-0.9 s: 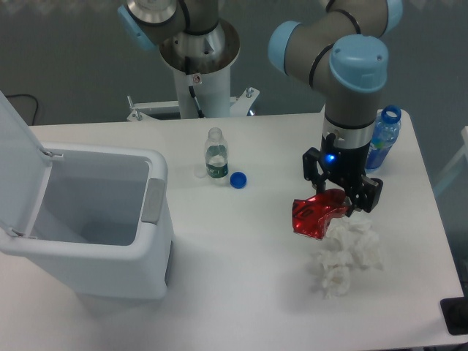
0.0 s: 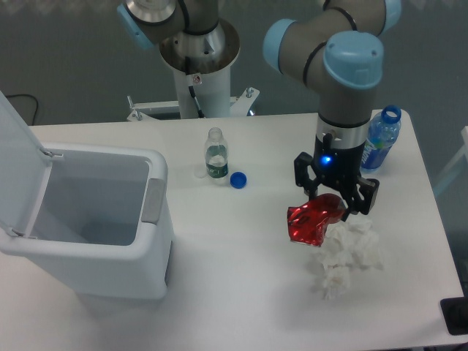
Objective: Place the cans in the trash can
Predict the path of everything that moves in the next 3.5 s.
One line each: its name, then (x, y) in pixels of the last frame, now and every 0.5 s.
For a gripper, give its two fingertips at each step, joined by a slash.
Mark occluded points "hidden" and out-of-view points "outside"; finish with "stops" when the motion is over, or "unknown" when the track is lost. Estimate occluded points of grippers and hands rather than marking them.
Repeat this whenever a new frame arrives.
crushed red can: (314, 219) (299, 224) (236, 208) (176, 191) (131, 184) (107, 185) (99, 198) (110, 243)
gripper: (346, 218)/(316, 204) (329, 222)/(293, 214) (266, 208)/(228, 201) (215, 190)/(176, 182) (166, 185)/(129, 174) (144, 187)/(107, 174) (134, 188)/(98, 173) (135, 187)/(90, 169)

